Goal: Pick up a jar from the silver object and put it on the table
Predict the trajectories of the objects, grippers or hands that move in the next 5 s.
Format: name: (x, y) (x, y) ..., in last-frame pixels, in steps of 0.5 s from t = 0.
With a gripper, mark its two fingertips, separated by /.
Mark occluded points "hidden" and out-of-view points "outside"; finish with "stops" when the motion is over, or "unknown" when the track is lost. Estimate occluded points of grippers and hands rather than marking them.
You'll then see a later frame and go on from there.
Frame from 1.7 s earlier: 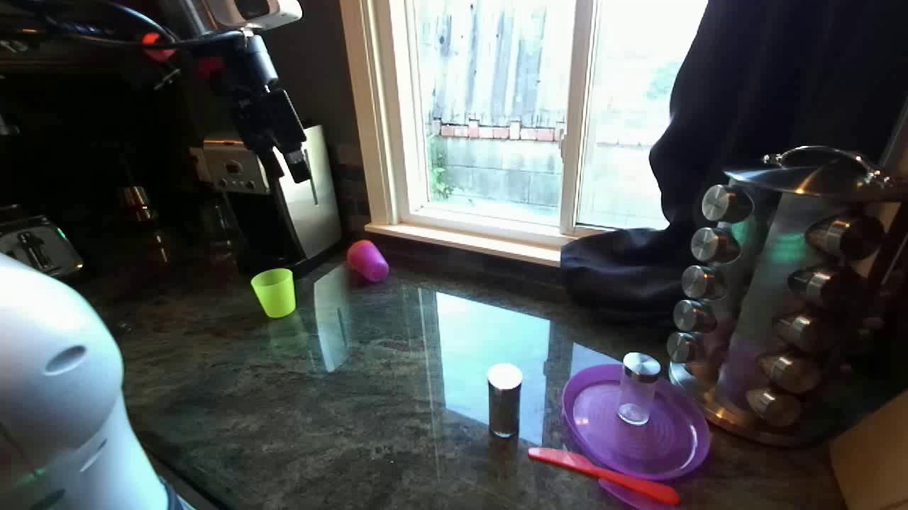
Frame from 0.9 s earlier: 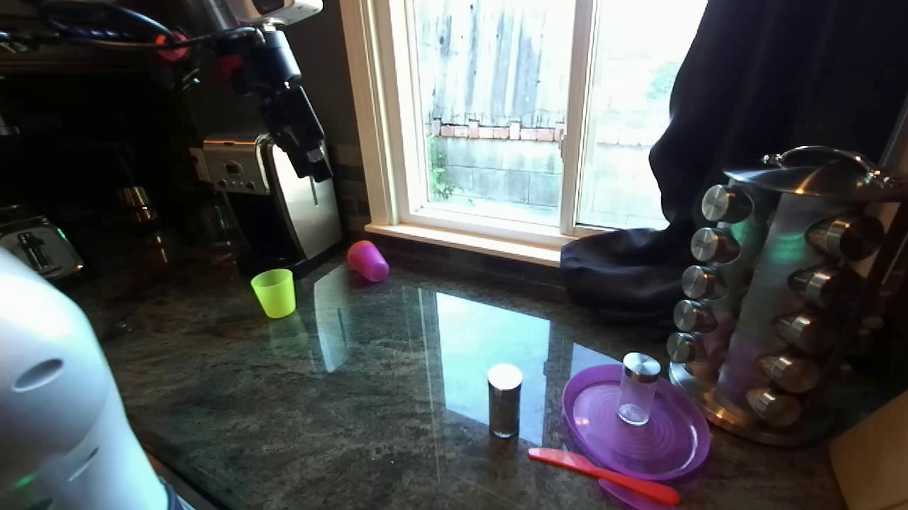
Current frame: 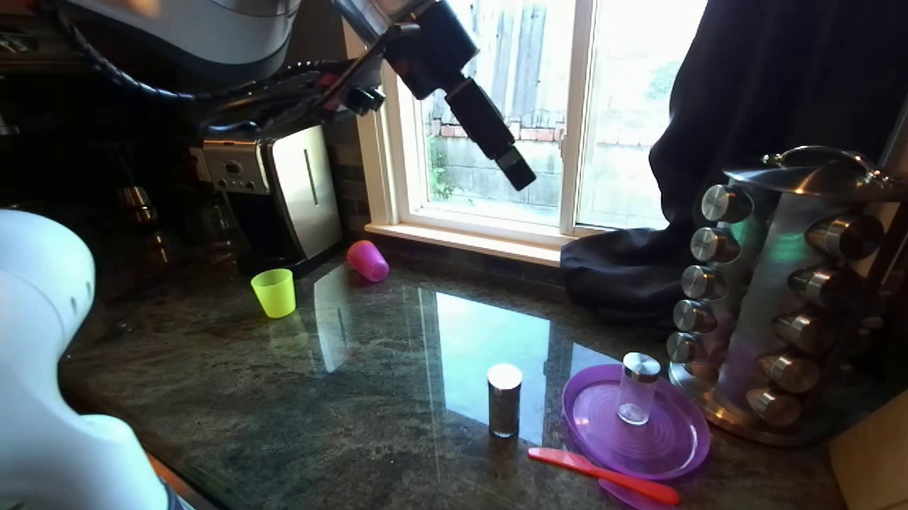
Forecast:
gripper: (529, 183)/(515, 167) (592, 192)/(582, 171) (597, 190)/(586, 170) (657, 183)/(636, 160) (702, 198)/(670, 170) (725, 204)/(688, 176) (712, 215)/(678, 185) (716, 204)/(679, 181) (735, 214)/(700, 195) (734, 215)/(700, 195) (728, 217)/(694, 192)

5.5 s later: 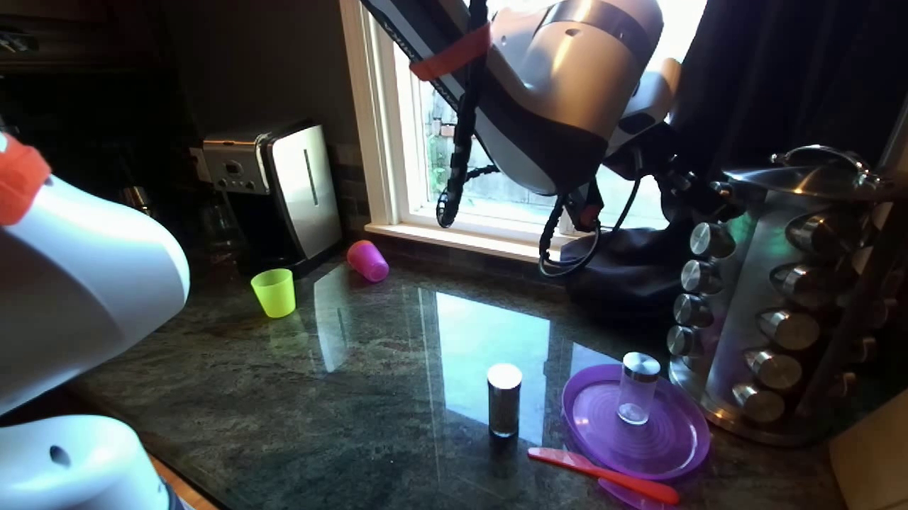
glass spice jar with silver lid: (728, 203) (725, 202) (721, 201) (705, 204) (695, 199) (686, 194) (673, 195) (665, 197) (660, 197) (650, 198) (646, 198)
silver revolving spice rack: (777, 297) (777, 297) (776, 297) (768, 297) (753, 297) (738, 296) (727, 299) (721, 299) (717, 299) (710, 300) (706, 300)
purple plastic plate: (636, 422) (636, 422) (636, 422) (634, 422) (607, 427) (579, 433) (569, 438) (567, 438) (565, 438) stops
empty clear jar with silver lid: (637, 390) (637, 390) (637, 390) (637, 390) (609, 392) (579, 396) (567, 399) (566, 400) (564, 401) stops
dark spice jar with silver lid: (504, 401) (504, 401) (504, 401) (504, 401) (498, 401) (491, 401) (480, 402) (479, 402) (477, 402) stops
red plastic knife: (604, 475) (604, 475) (604, 475) (604, 475) (599, 486) (594, 498) (594, 503) stops
gripper: (727, 216)/(701, 197) (722, 215)/(703, 200) (703, 211)/(686, 199) (684, 214)/(670, 204) (660, 215)/(648, 206) (665, 198)/(654, 191) (651, 199)/(644, 192) (640, 201)/(633, 194) (639, 201)/(634, 193) (624, 204)/(621, 195) (620, 204)/(619, 195)

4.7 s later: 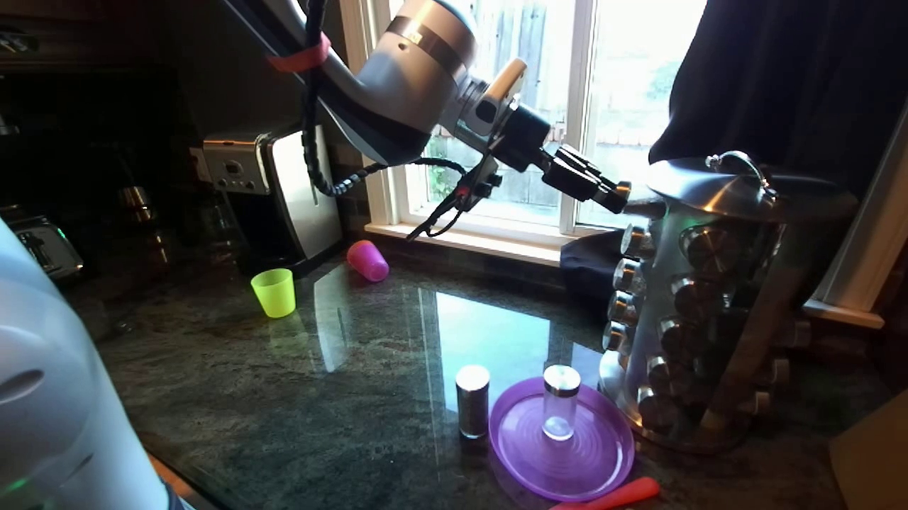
glass spice jar with silver lid: (647, 198) (645, 198) (641, 198) (632, 198) (626, 199) (626, 200) (624, 201) (616, 200) (601, 197) (597, 200) (592, 202)
silver revolving spice rack: (707, 300) (705, 300) (702, 300) (695, 300) (689, 300) (688, 300) (686, 300) (681, 298) (671, 294) stops
purple plastic plate: (560, 441) (559, 441) (556, 442) (552, 443) (549, 445) stops
gripper: (621, 204)/(619, 195) (619, 205)/(618, 195) (616, 204)/(615, 194) (608, 204)/(606, 194) (603, 206)/(600, 195) (603, 207)/(599, 197) (606, 211)/(600, 202) (596, 208)/(589, 198) (580, 208)/(572, 198) (580, 211)/(574, 200) (571, 213)/(564, 203)

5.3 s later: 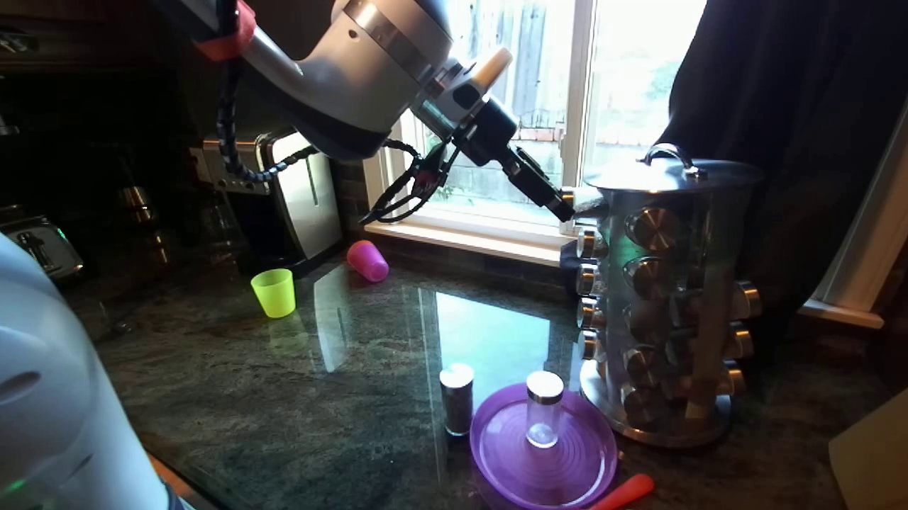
glass spice jar with silver lid: (587, 203) (587, 200) (587, 197) (569, 192) (524, 194) (477, 184) (431, 200) (416, 214) (398, 216) (359, 227) (348, 252)
silver revolving spice rack: (664, 297) (673, 300) stops
gripper: (568, 214)/(561, 204) (569, 219)/(562, 209) (560, 207)/(553, 196) (542, 200)/(535, 189) (499, 198)/(494, 183) (451, 182)/(450, 161) (411, 191)/(416, 166) (403, 205)/(411, 182) (383, 202)/(392, 180) (350, 221)/(357, 201) (339, 247)/(338, 230)

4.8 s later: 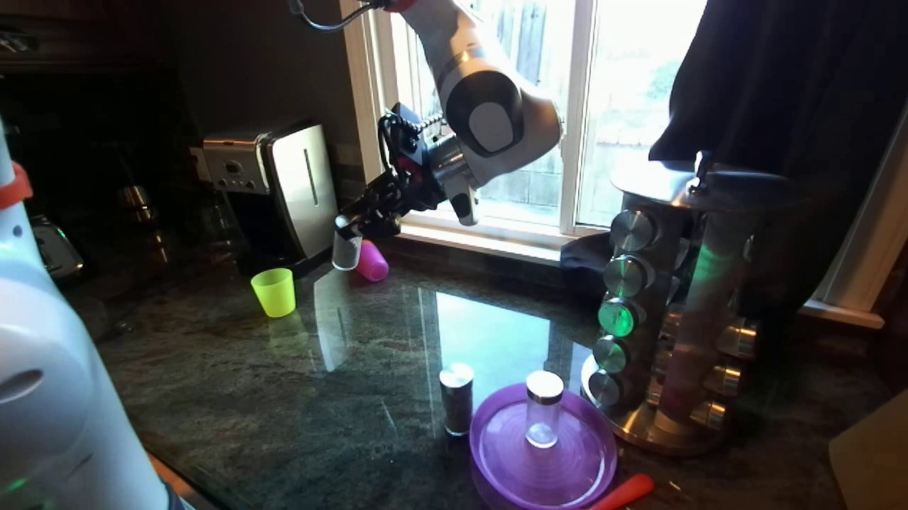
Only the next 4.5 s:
glass spice jar with silver lid: (348, 242) (348, 268) (349, 273) (347, 273) (342, 281) (349, 286) stops
gripper: (341, 237)/(344, 219) (344, 260)/(337, 245) (347, 265)/(339, 251) (344, 264)/(335, 251) (341, 273)/(332, 263) (349, 278)/(339, 270) (352, 275)/(334, 264) (356, 241)/(336, 237) (324, 180)/(310, 188) (297, 132)/(283, 154)

